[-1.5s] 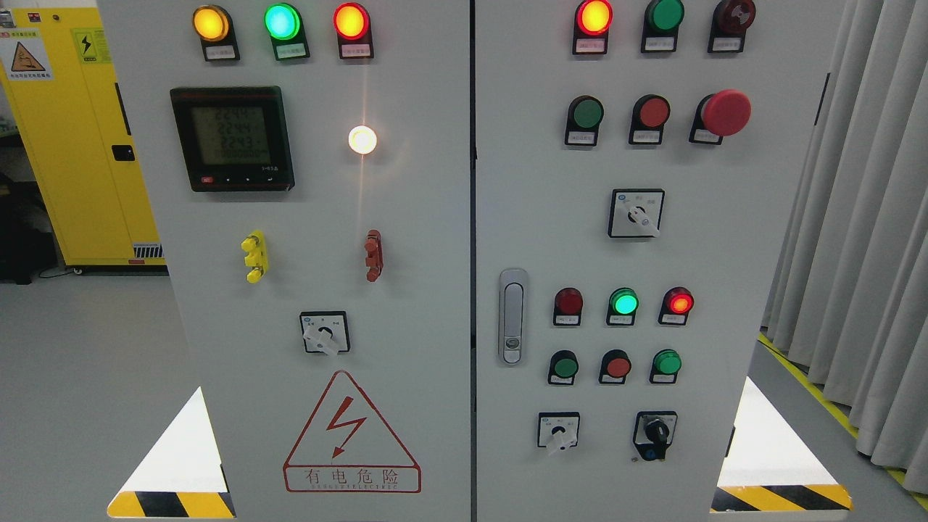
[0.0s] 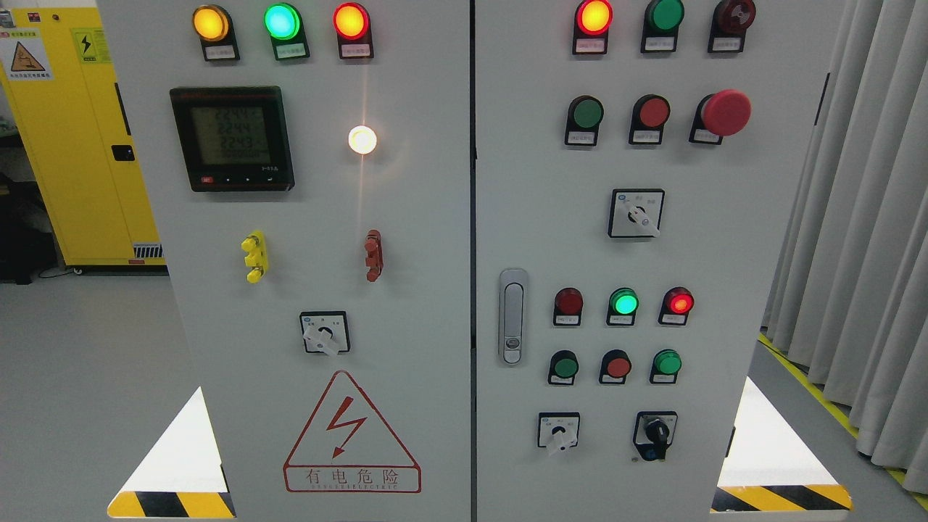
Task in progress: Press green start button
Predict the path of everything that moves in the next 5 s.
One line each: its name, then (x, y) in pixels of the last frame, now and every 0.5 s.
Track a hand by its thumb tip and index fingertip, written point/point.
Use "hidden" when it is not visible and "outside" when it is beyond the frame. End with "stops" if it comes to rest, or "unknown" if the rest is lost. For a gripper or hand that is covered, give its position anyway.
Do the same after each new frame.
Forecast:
robot hand: outside outside outside outside (587, 521)/(579, 429) (581, 495)/(575, 400) (581, 473)/(574, 383) (577, 462)/(574, 375) (573, 457)/(571, 373) stops

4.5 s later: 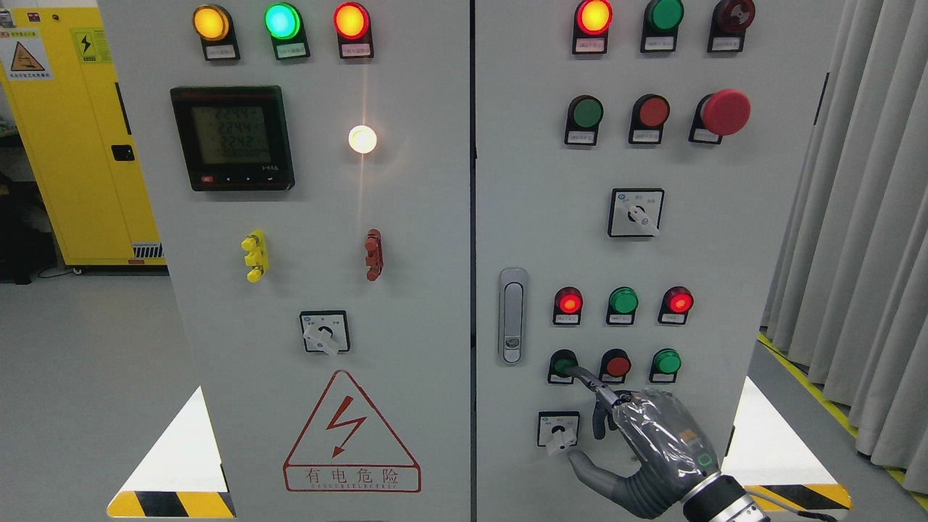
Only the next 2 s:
robot hand: (571, 454)/(570, 370) (573, 450)/(570, 370) (572, 463)/(573, 377) (574, 486)/(579, 394) (590, 503)/(587, 407)

